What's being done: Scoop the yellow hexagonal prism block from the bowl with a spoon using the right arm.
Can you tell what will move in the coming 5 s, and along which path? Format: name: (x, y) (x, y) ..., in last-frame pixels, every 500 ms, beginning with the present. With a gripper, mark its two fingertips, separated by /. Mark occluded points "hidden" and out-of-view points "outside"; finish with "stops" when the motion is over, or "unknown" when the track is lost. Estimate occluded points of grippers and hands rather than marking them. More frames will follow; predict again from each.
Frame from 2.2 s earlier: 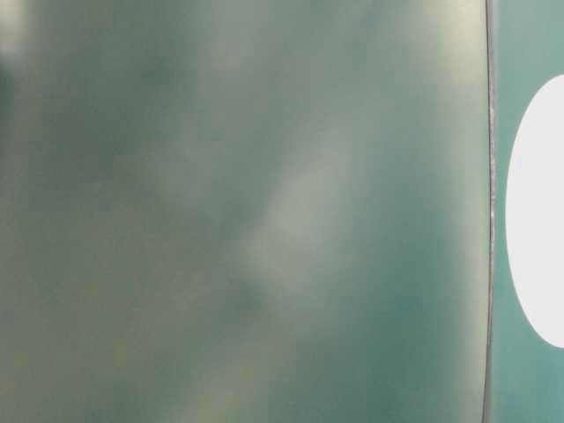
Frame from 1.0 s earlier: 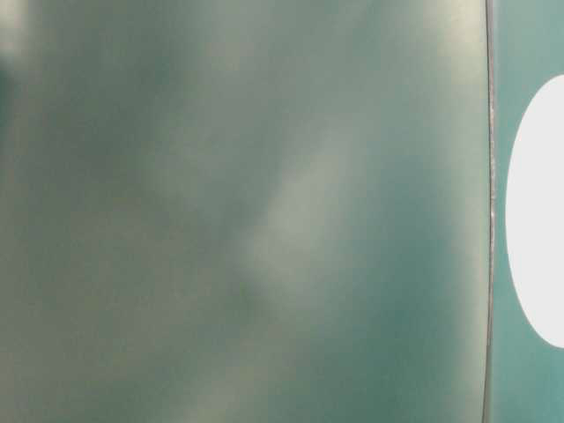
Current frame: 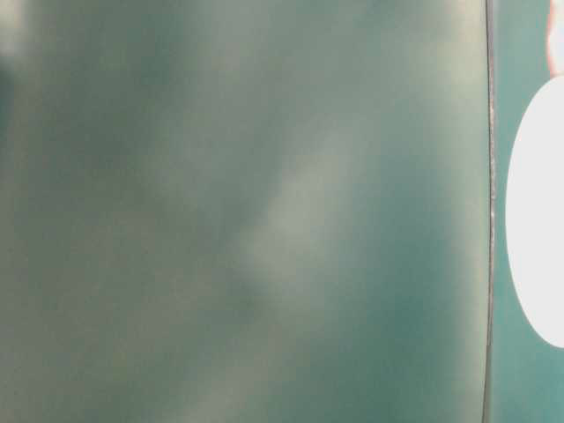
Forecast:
red spoon: (557, 35) (485, 42) (421, 61) (393, 81) (417, 97) (436, 121) (465, 123) (510, 105) (512, 94) (518, 103) (521, 125)
black robot gripper: outside outside outside (363, 25)/(355, 35) (384, 55)/(375, 64) (401, 86)/(395, 94) (427, 93)/(421, 101) (474, 84)/(470, 93) (511, 89)/(508, 97) (527, 102)/(525, 109) (536, 126)/(533, 133)

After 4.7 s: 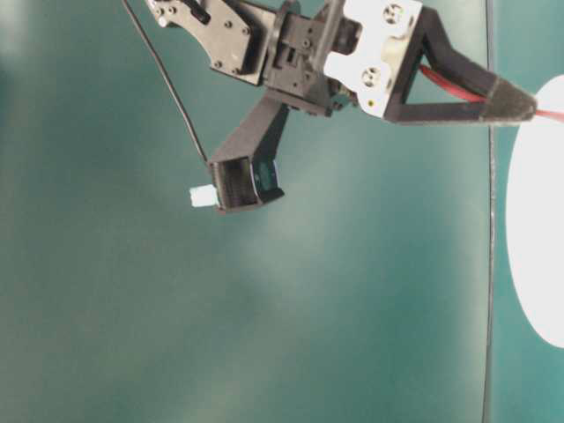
red spoon: (520, 108) (522, 139) (524, 171) (529, 172) (536, 154) (546, 141) (546, 134) (482, 188) (432, 153) (396, 93) (457, 56)
yellow hexagonal block: hidden hidden hidden hidden hidden hidden hidden (488, 247) (434, 207) (391, 133) (445, 71)
black robot gripper: (535, 108)/(532, 115) (536, 141)/(533, 148) (537, 174)/(534, 181) (548, 188)/(546, 194) (562, 188)/(562, 193) (562, 184)/(562, 189) (561, 153)/(559, 159) (467, 155)/(462, 162) (413, 111)/(407, 118) (370, 38)/(363, 46) outside

